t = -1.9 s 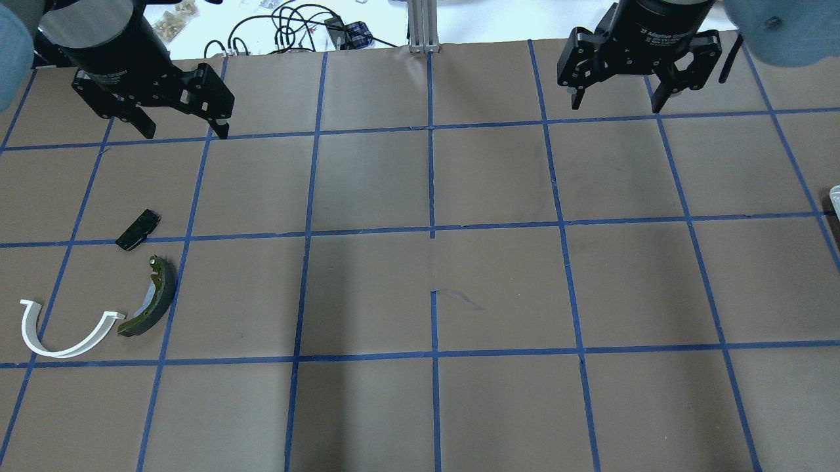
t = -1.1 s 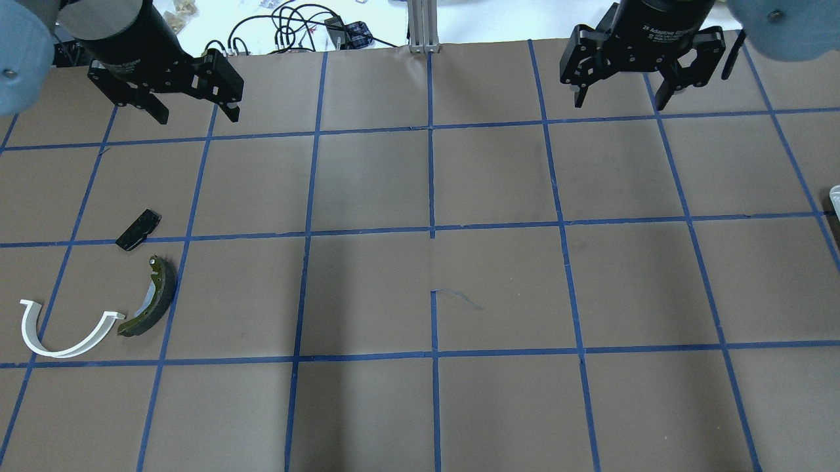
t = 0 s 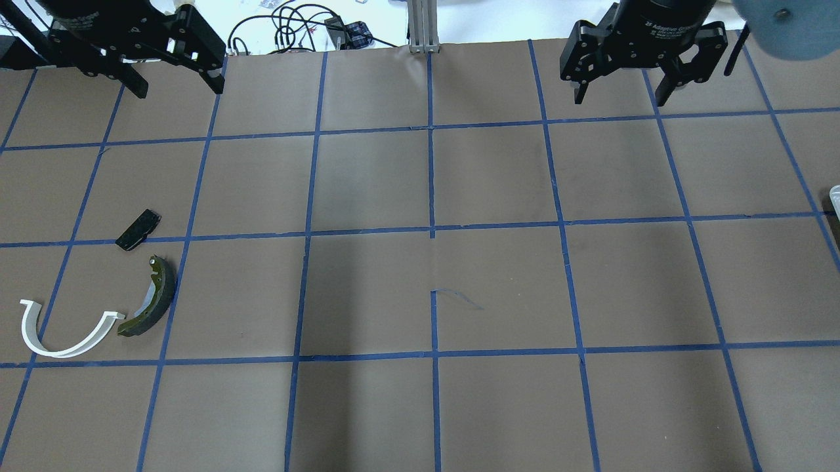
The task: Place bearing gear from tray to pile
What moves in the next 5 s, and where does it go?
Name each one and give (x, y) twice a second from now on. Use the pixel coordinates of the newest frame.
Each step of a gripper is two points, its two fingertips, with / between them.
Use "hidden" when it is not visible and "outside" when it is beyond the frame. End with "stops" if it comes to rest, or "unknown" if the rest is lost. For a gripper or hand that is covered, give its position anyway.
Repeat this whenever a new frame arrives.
robot's left gripper: (148, 93)/(218, 89) (168, 111)/(231, 111) (191, 145)/(251, 145) (198, 157)/(258, 159) (208, 169)/(268, 173) (212, 166)/(273, 170) (206, 170)/(268, 174) (198, 168)/(261, 171) (198, 171)/(261, 175) (198, 175)/(262, 179) (194, 185)/(258, 190)
robot's right gripper: (580, 100)/(656, 100) (597, 94)/(671, 88) (739, 91)/(811, 74) outside outside outside outside outside outside outside (739, 126)/(747, 123)

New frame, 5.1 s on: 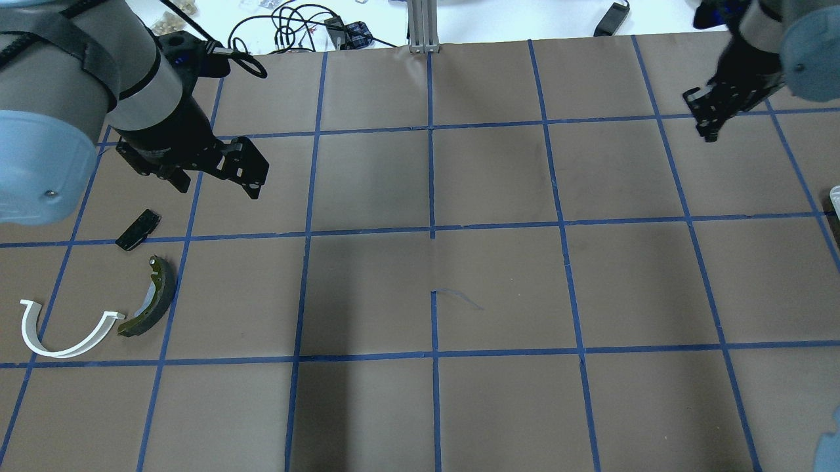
small black bearing gear: (710, 136) (597, 169) (484, 202) (395, 222) (389, 212) (385, 206) stops
robot's left gripper: (191, 188)/(256, 194) (187, 193)/(252, 195) (187, 192)/(251, 193) (187, 192)/(251, 194) (193, 189)/(257, 189) (224, 187)/(285, 178) (287, 171)/(341, 159) (328, 181)/(375, 168) (357, 203)/(398, 186) (363, 210)/(400, 195) (380, 203)/(388, 200)
robot's right gripper: (699, 129)/(708, 127) (524, 163)/(532, 164) (422, 211)/(429, 213) (403, 205)/(434, 213) (496, 133)/(548, 145) (652, 118)/(713, 118) (791, 142)/outside outside outside outside outside

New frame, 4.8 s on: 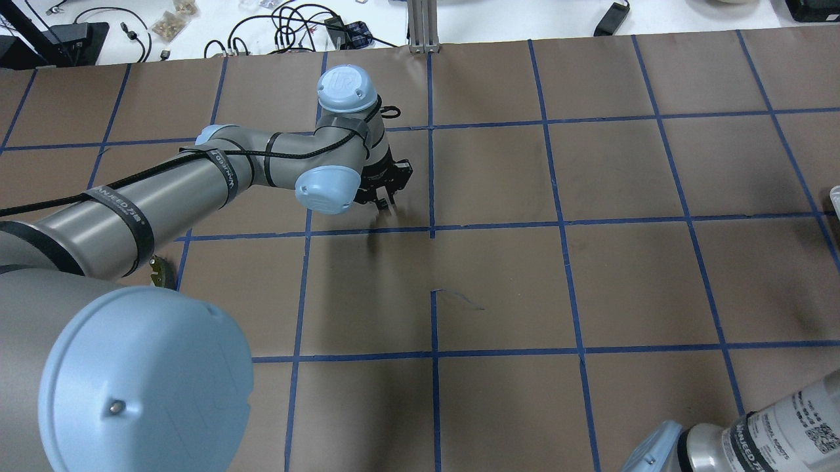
small black bearing gear: (383, 203) (382, 198) (284, 202) (196, 214) (178, 227) (178, 227) (178, 227) (178, 227) (178, 227) hidden hidden
small black bearing gear: hidden hidden (703, 165) (619, 172) (497, 210) (429, 232) (423, 235) stops
robot's left gripper: (376, 205)/(392, 199) (375, 198)/(381, 196) (286, 189)/(292, 189) (195, 215)/(201, 216) (171, 221)/(181, 223) (155, 215)/(187, 221) (152, 198)/(195, 207) (187, 177)/(233, 182) (285, 183)/(333, 179) (372, 194)/(418, 187) (396, 218)/(441, 214)
robot's right gripper: outside outside (796, 170)/(809, 166) (615, 173)/(629, 172) (494, 211)/(507, 213) (429, 233)/(441, 236) (415, 208)/(450, 217) (471, 122)/(528, 127) (574, 118)/(644, 109) (584, 118)/(655, 109) (582, 98)/(656, 99)

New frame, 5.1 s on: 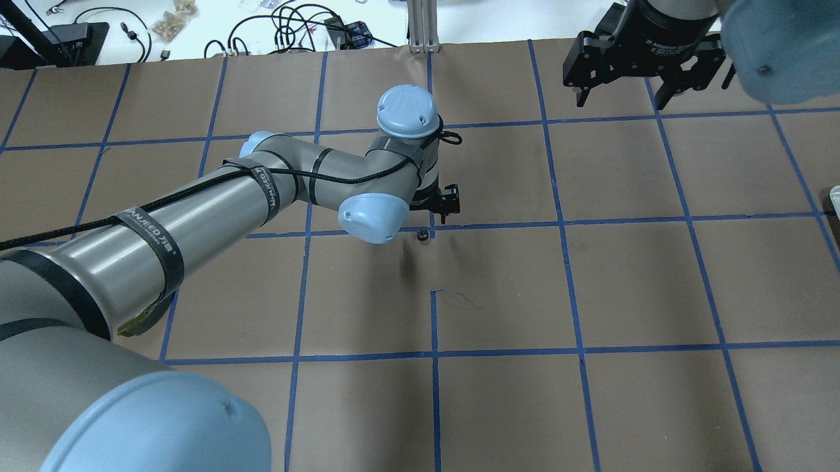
small black bearing gear: (423, 235) (423, 235) (421, 235) (391, 226) (292, 212) (196, 216) (152, 229) (136, 233) stops
robot's left gripper: (397, 222)/(440, 219) (397, 231)/(437, 228) (410, 235)/(424, 234) (388, 225)/(399, 224) (269, 205)/(281, 207) (165, 213)/(176, 216) (128, 216)/(138, 220) (135, 223)/(146, 227) (131, 195)/(169, 206) (176, 138)/(227, 143) (194, 112)/(261, 114)
robot's right gripper: (582, 102)/(655, 103) (577, 115)/(649, 116) (577, 114)/(648, 114) (577, 117)/(648, 117) (576, 117)/(647, 119) (581, 113)/(654, 115) stops

